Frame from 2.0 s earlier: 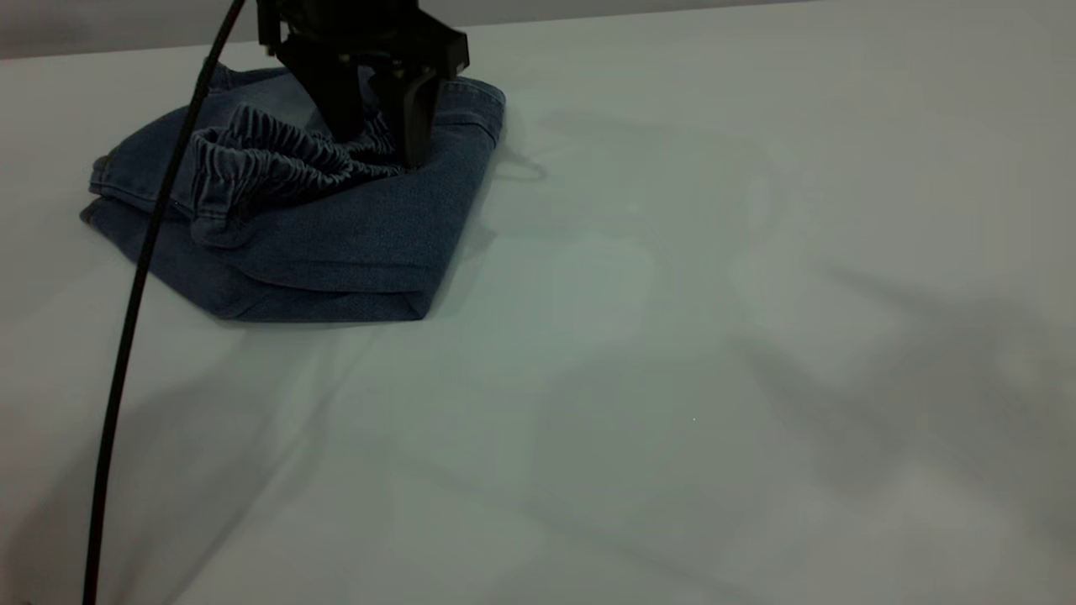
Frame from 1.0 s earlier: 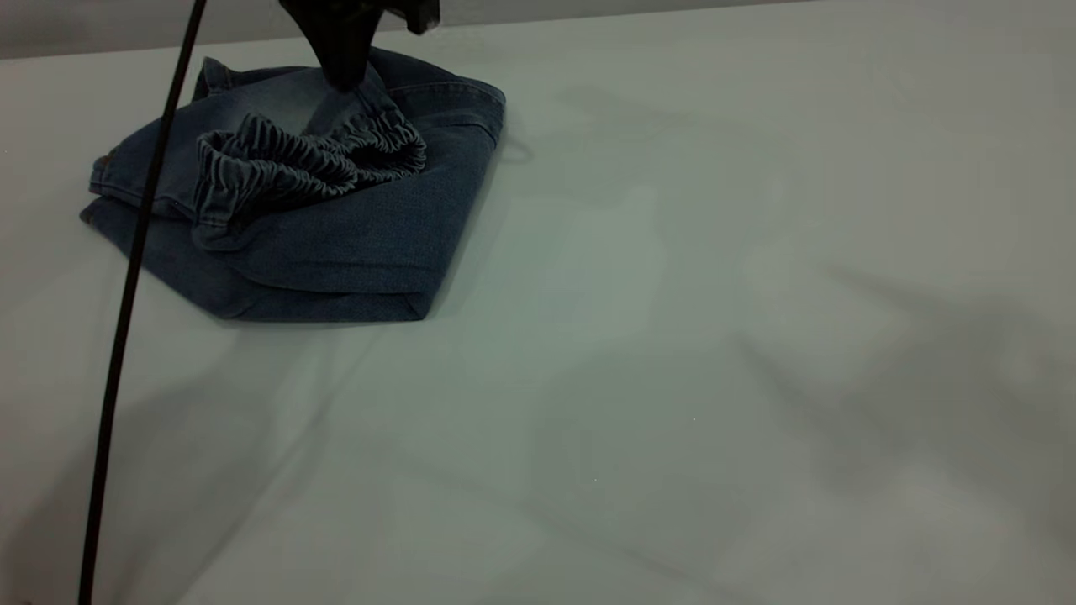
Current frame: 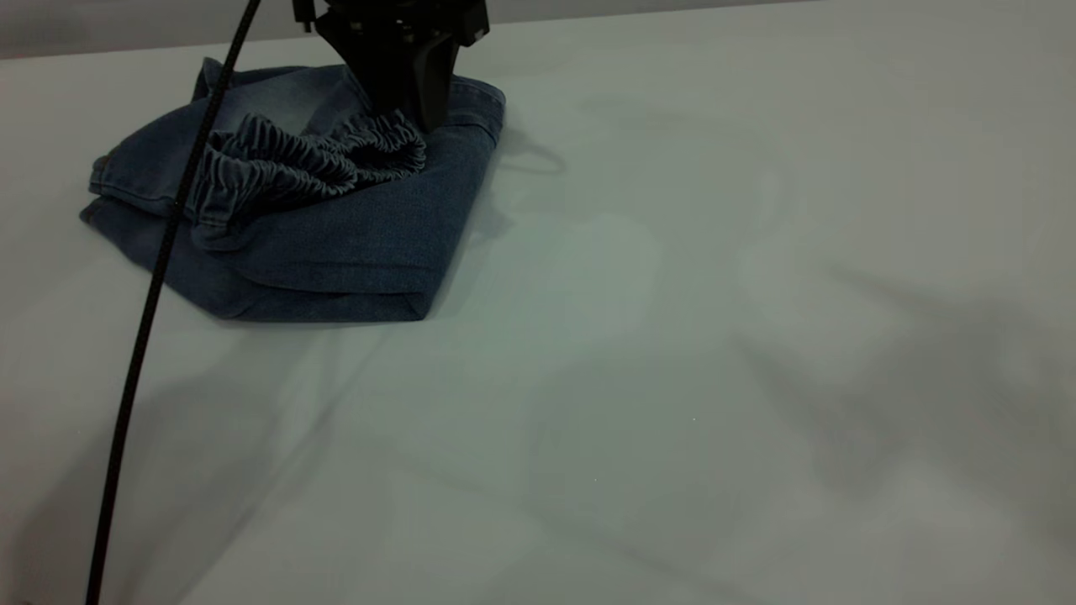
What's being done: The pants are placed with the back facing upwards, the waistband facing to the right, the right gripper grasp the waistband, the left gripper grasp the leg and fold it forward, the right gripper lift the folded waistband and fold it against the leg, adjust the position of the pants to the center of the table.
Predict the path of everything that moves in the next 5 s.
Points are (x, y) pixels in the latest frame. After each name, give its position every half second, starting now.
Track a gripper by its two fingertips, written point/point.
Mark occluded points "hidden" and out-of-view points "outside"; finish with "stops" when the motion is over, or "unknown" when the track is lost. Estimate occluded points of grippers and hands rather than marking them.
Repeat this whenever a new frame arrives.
blue denim pants: (308, 195) (308, 195) (308, 196) (340, 218) (389, 225) (439, 231) (469, 235) stops
robot's left gripper: (409, 100)/(444, 114) (371, 85)/(407, 107) (367, 153)/(400, 176) (429, 207)/(466, 221) (545, 225)/(593, 225) (588, 145)/(636, 145) (560, 33)/(598, 50) (521, 34)/(556, 57) outside outside outside

